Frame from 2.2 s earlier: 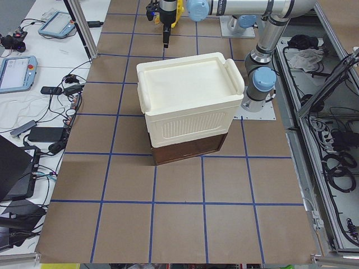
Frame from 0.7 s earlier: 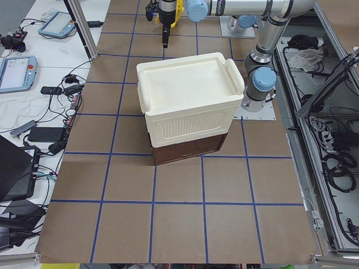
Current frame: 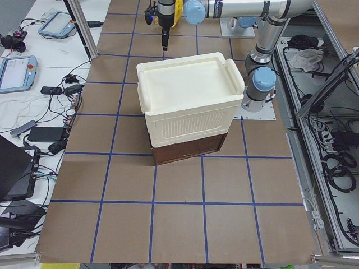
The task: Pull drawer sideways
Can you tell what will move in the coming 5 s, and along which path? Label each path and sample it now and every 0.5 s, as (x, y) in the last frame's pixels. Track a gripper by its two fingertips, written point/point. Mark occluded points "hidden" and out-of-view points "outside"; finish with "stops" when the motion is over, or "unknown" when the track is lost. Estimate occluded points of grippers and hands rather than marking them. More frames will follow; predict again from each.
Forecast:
black robot gripper: (165, 51)/(165, 48) (165, 54)/(165, 51) (164, 57)/(164, 53) (166, 64)/(166, 60) (168, 75)/(168, 71) (167, 81)/(167, 78) (166, 87)/(166, 83) (164, 92)/(164, 89) stops

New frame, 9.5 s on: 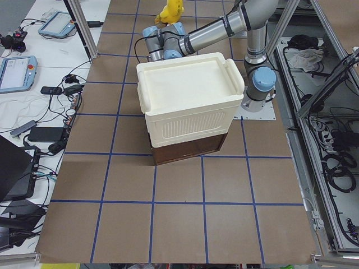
black robot gripper: (163, 90)/(163, 88) (163, 89)/(163, 87) (163, 88)/(163, 87) (163, 87)/(163, 86) (163, 86)/(163, 84) (163, 84)/(163, 83) (163, 83)/(163, 81) (162, 82)/(162, 81) (162, 81)/(162, 79) (162, 80)/(162, 78) (162, 78)/(162, 76)

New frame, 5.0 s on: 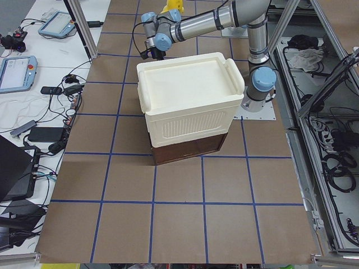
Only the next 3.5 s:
black robot gripper: (162, 78)/(162, 76) (162, 77)/(162, 74) (161, 72)/(161, 69) (159, 58)/(159, 55) (156, 45)/(156, 42) (155, 41)/(155, 38) (158, 45)/(158, 41) (161, 48)/(161, 45)

